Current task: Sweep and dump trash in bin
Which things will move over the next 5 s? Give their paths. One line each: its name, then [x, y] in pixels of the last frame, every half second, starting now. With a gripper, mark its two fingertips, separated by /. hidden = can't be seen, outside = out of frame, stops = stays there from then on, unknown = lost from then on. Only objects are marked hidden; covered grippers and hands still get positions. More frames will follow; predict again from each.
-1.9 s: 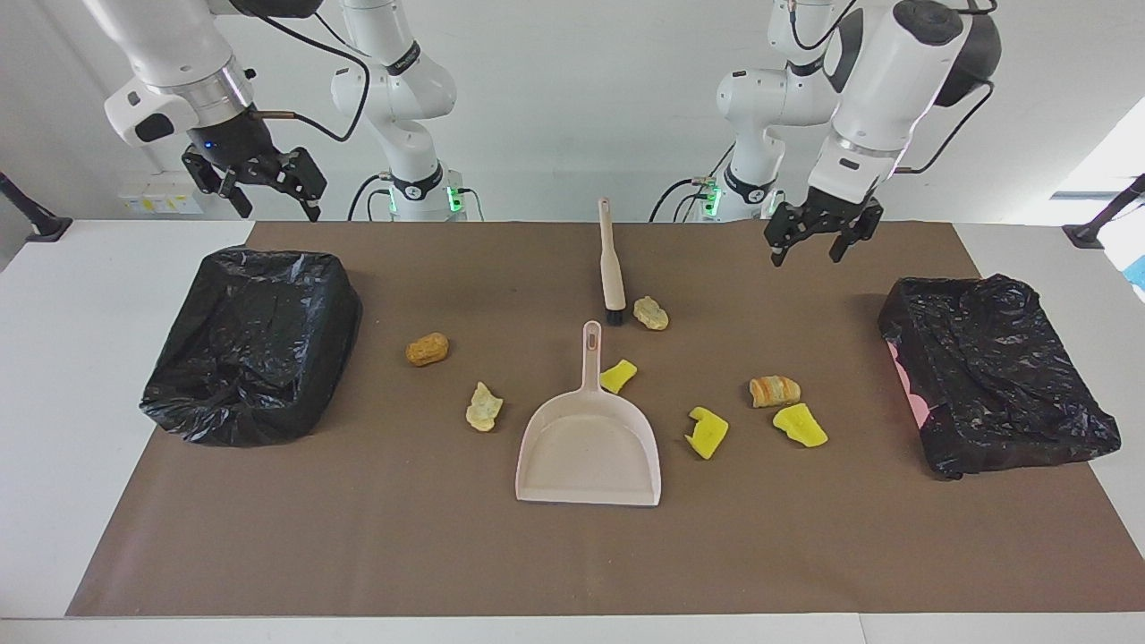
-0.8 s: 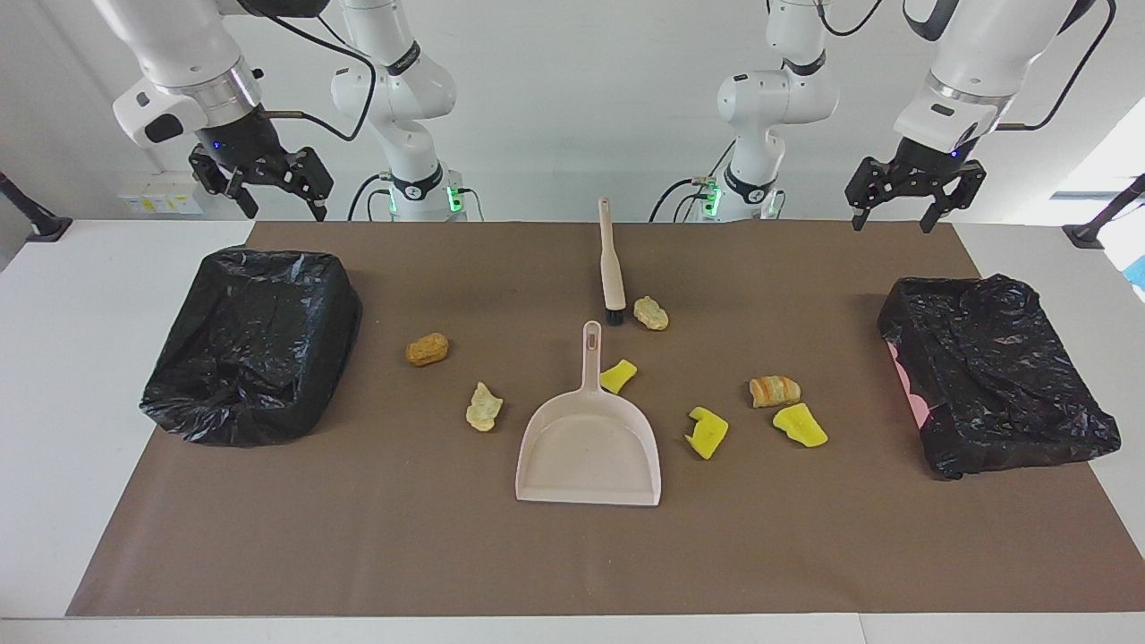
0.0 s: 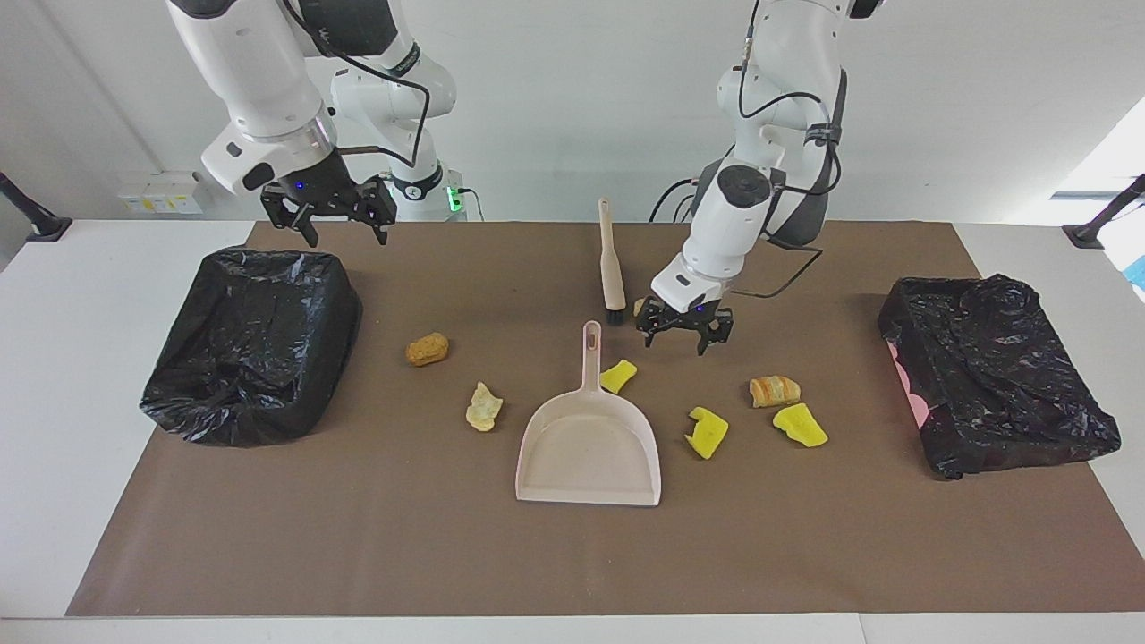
beige hand brush: [612, 270] [612, 270] [612, 270] [612, 270] [612, 270] [612, 270] [612, 270] [612, 270] [611, 270] [612, 270] [649, 280]
robot's left gripper: [644, 347]/[692, 355] [644, 364]/[665, 367] [627, 359]/[658, 364] [623, 345]/[669, 353] [626, 282]/[672, 290] [596, 228]/[638, 233] [588, 223]/[629, 228] [589, 227]/[630, 232] [597, 231]/[622, 233] [610, 231]/[622, 232] [662, 234]/[674, 235]
robot's right gripper: [322, 245]/[385, 243] [382, 284]/[443, 281] [447, 328]/[505, 329] [478, 354]/[536, 355] [498, 359]/[555, 360] [557, 367]/[609, 369] [564, 367]/[605, 369] [574, 355]/[605, 356] [579, 348]/[595, 348] [574, 350]/[591, 349] [522, 327]/[539, 322]

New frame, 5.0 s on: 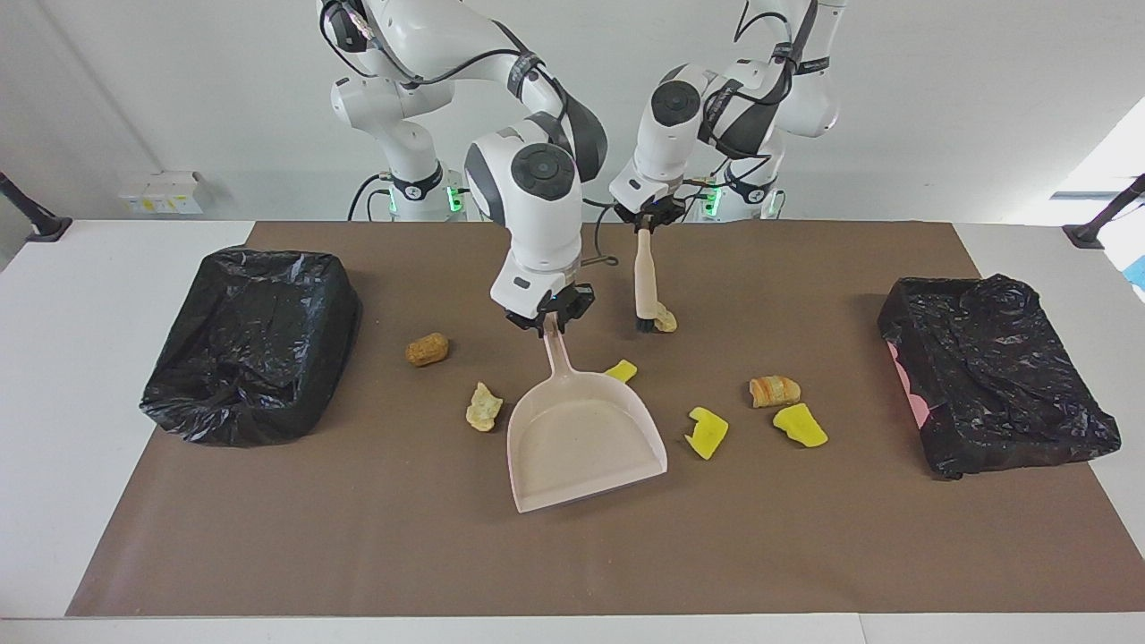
pink dustpan: [581, 431] [578, 404] [558, 394] [533, 374] [582, 371] [621, 375] [602, 376] [566, 373] [571, 367] [591, 367] [599, 370]
beige hand brush: [646, 279] [727, 300] [777, 323] [841, 366] [857, 384] [853, 395] [842, 408] [788, 405] [727, 392] [728, 393] [732, 401]
oblong yellow sponge piece: [800, 424] [800, 424] [800, 424] [800, 424] [800, 424] [800, 424] [800, 424] [756, 410] [696, 393] [685, 390] [685, 390]
small yellow sponge wedge: [617, 376] hidden hidden [617, 376] hidden hidden hidden hidden [530, 374] stops
striped croissant piece: [773, 390] [773, 390] [773, 390] [773, 390] [773, 390] [773, 390] [773, 390] [743, 375] [708, 356] stops
rounded pale bread chunk: [660, 317] [686, 325] stops
robot's left gripper: [659, 234]/[672, 234] [731, 254]/[743, 253] [806, 297]/[819, 295] [820, 333]/[833, 331] [818, 333]/[831, 331] [814, 348]/[827, 345] [785, 360]/[798, 358] [721, 341]/[733, 341] [706, 336]/[720, 337] [745, 359]/[759, 360] [727, 348]/[740, 351]
robot's right gripper: [524, 327]/[541, 322] [487, 331]/[500, 320] [438, 349]/[444, 333] [436, 349]/[439, 333] [501, 346]/[506, 332] [534, 353]/[537, 339] [477, 357]/[480, 342] [453, 353]/[456, 337] [500, 348]/[503, 333] [512, 356]/[514, 342] [513, 358]/[515, 343]

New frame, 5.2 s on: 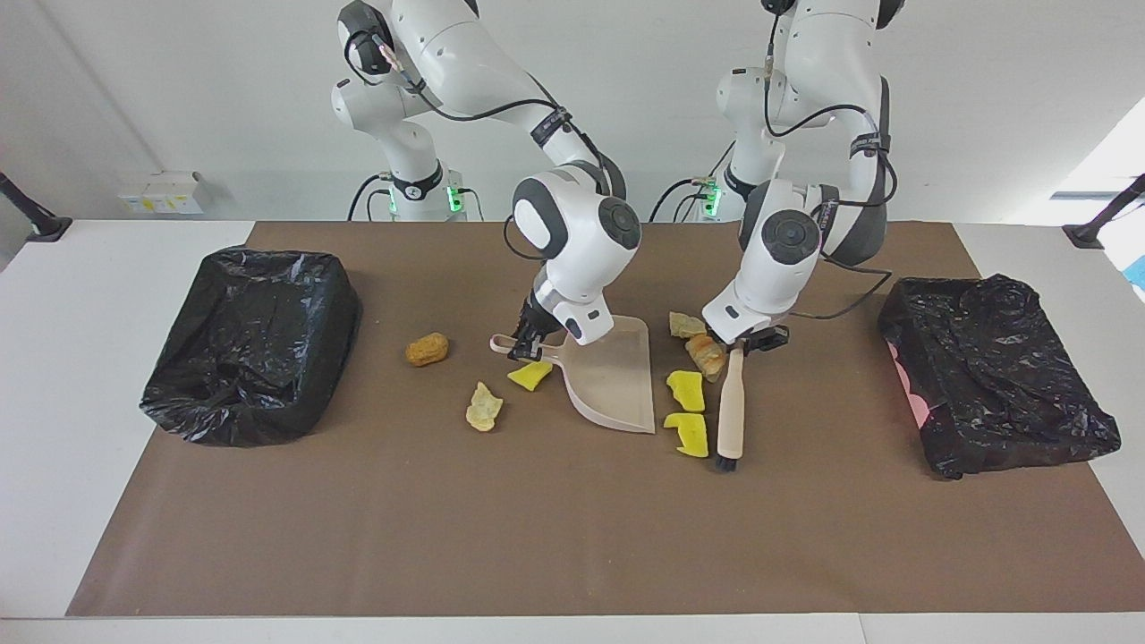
pink dustpan: [603, 370] [603, 370] [601, 370] [603, 366] [604, 364] [605, 363] [605, 363] [602, 364] [595, 366] [513, 373] [406, 369]
beige hand brush: [732, 404] [671, 365] [688, 360] [728, 316] [719, 310] [685, 325] [653, 337] [665, 324] [688, 300] [649, 281] [625, 283]
notched yellow sponge piece: [689, 433] [638, 384] [628, 382] [628, 374] [629, 371] [626, 373] [610, 381] [593, 386] [584, 389] [497, 398] [381, 395]
oblong yellow sponge piece: [685, 390] [652, 350] [638, 348] [633, 339] [633, 335] [625, 338] [603, 349] [588, 355] [582, 357] [503, 360] [396, 353]
striped croissant piece: [705, 354] [705, 347] [705, 347] [705, 347] [700, 352] [674, 362] [636, 376] [623, 381] [617, 384] [535, 393] [421, 390]
rounded pale bread chunk: [687, 326] [685, 324] [685, 324] [685, 324] [685, 323] [664, 327] [629, 336] [619, 339] [615, 342] [541, 349] [437, 344]
robot's left gripper: [711, 339]/[725, 342] [675, 309]/[687, 313] [692, 305]/[705, 304] [709, 255]/[720, 251] [675, 272]/[685, 268] [652, 290]/[663, 290] [639, 286]/[651, 289] [678, 261]/[690, 263] [670, 227]/[683, 227] [620, 230]/[632, 229] [610, 240]/[621, 240]
robot's right gripper: [514, 359]/[516, 345] [514, 359]/[516, 345] [506, 363]/[507, 348] [512, 372]/[511, 357] [514, 373]/[512, 358] [514, 372]/[513, 358] [515, 372]/[514, 357] [515, 372]/[514, 357] [485, 369]/[486, 353] [402, 366]/[406, 350] [290, 365]/[296, 347]

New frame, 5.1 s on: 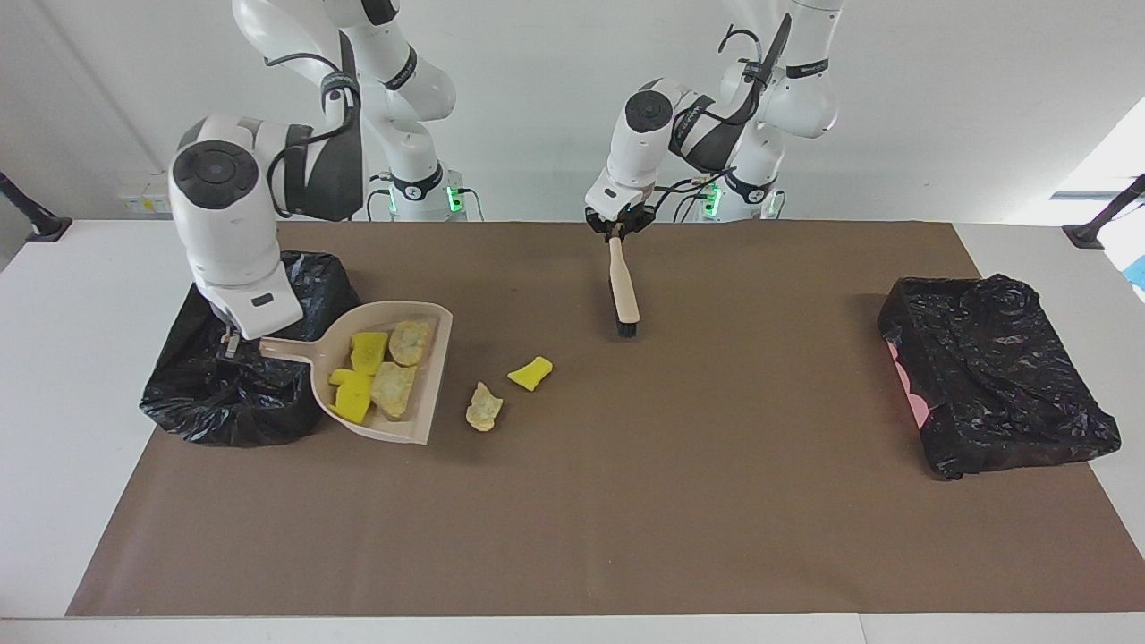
pink dustpan: [379, 367] [318, 345] [255, 306] [211, 275] [183, 265] [185, 270] [177, 265] [183, 263] [205, 270] [260, 286] [350, 314]
notched yellow sponge piece: [351, 394] [290, 368] [232, 328] [199, 300] [174, 290] [192, 298] [197, 296] [201, 309] [213, 334] stops
oblong yellow sponge piece: [369, 351] [311, 328] [248, 291] [203, 266] [172, 256] [199, 266] [214, 265] [222, 274] [234, 292] hidden [234, 292]
striped croissant piece: [392, 388] [333, 364] [273, 325] [239, 295] [218, 288] [236, 302] [262, 319] [272, 324] [272, 324] hidden [272, 324]
rounded pale bread chunk: [410, 342] [354, 320] [291, 283] [247, 254] [215, 245] [252, 269] [276, 286] [275, 286] [275, 286] hidden [275, 286]
robot's left gripper: [607, 240]/[618, 240] [607, 243]/[618, 243] [602, 248]/[616, 248] [601, 261]/[642, 257] [672, 279]/[715, 274] [768, 267]/[816, 268] [848, 249]/[904, 251] [880, 232]/[943, 234] [878, 240]/[941, 242] [890, 232]/[954, 233] [892, 221]/[955, 222]
robot's right gripper: [255, 357]/[262, 340] [159, 311]/[168, 294] [128, 288]/[135, 273] [82, 278]/[83, 262] [47, 267]/[46, 249] [65, 252]/[68, 234] [40, 217]/[46, 200] [21, 203]/[26, 185] [80, 225]/[85, 208] [176, 259]/[184, 245] [280, 285]/[290, 273]

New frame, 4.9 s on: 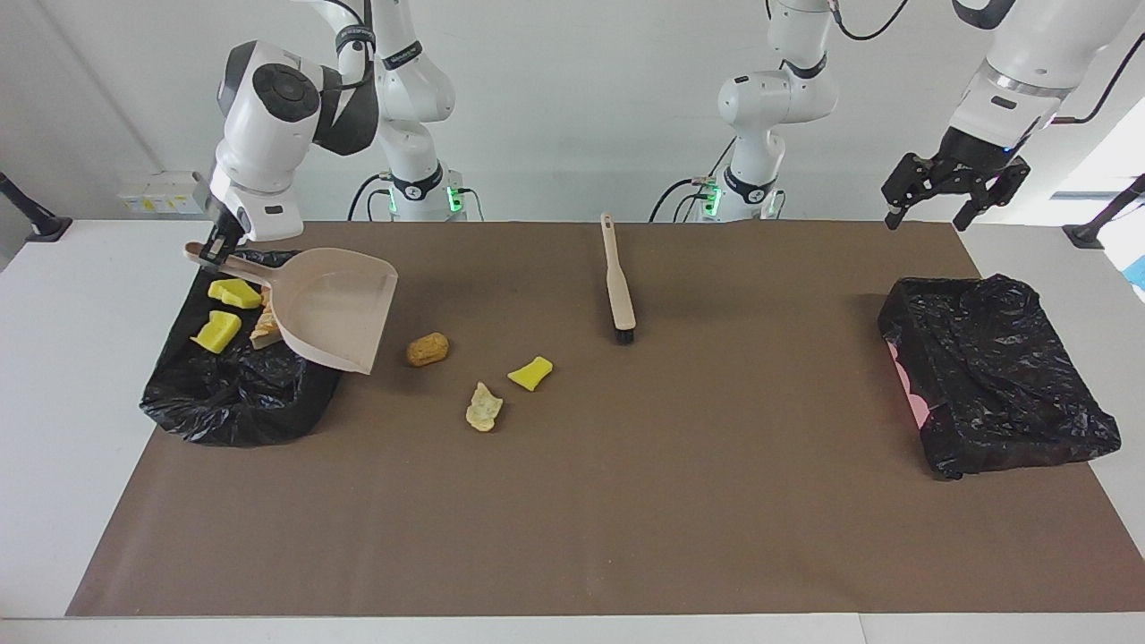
pink dustpan: [324, 304] [454, 355] [480, 377] [516, 400] [568, 429] [605, 438] [614, 450] stops
robot's left gripper: [894, 221]/[958, 221] [866, 220]/[929, 222] [874, 215]/[937, 217] [873, 217]/[936, 218] [873, 217]/[936, 218] [874, 217]/[937, 218] [895, 222]/[958, 222] [900, 233]/[964, 232] [853, 308]/[915, 309] [790, 351]/[852, 355] [653, 381]/[708, 386]
robot's right gripper: [260, 281]/[269, 268] [369, 311]/[381, 300] [436, 317]/[451, 309] [496, 320]/[513, 316] [548, 332]/[565, 331] [595, 338]/[613, 337] [603, 358]/[623, 358] [591, 335]/[642, 334] [592, 280]/[639, 278] [591, 252]/[633, 249] [594, 243]/[622, 242]

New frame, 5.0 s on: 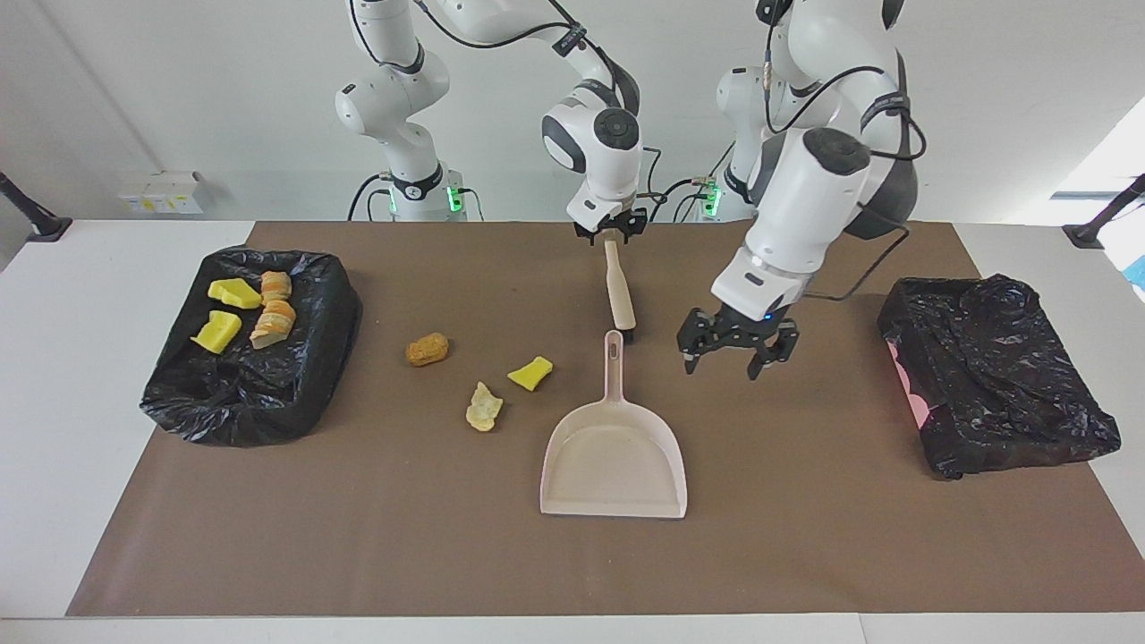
pink dustpan: [614, 454] [614, 454] [614, 454] [614, 454] [624, 454] [631, 454] [650, 446] [702, 406] [704, 365] [692, 355] [685, 360]
beige hand brush: [619, 290] [610, 290] [560, 294] [450, 309] [404, 312] [403, 315] [446, 332] [511, 342] [481, 358] [444, 379] [465, 379]
small yellow sponge wedge: [530, 374] [530, 374] [530, 374] [530, 374] [530, 374] [530, 374] [530, 374] [558, 375] stops
brown nugget: [426, 349] [426, 349] [426, 349] [426, 349] [426, 349] [429, 349] [459, 356] [527, 373] stops
robot's left gripper: [655, 380]/[711, 385] [618, 378]/[669, 381] [607, 378]/[657, 381] [600, 372]/[649, 376] [615, 378]/[633, 379] [637, 367]/[654, 368] [681, 354]/[699, 359] [762, 307]/[778, 319] [763, 301]/[775, 315] [757, 310]/[767, 324] [733, 314]/[742, 327]
robot's right gripper: [593, 243]/[623, 242] [600, 248]/[612, 248] [551, 240]/[564, 242] [472, 250]/[484, 255] [429, 251]/[440, 258] [452, 276]/[463, 281] [501, 284]/[513, 286] [531, 286]/[544, 288] [466, 301]/[480, 303] [442, 321]/[456, 321] [470, 322]/[483, 321]

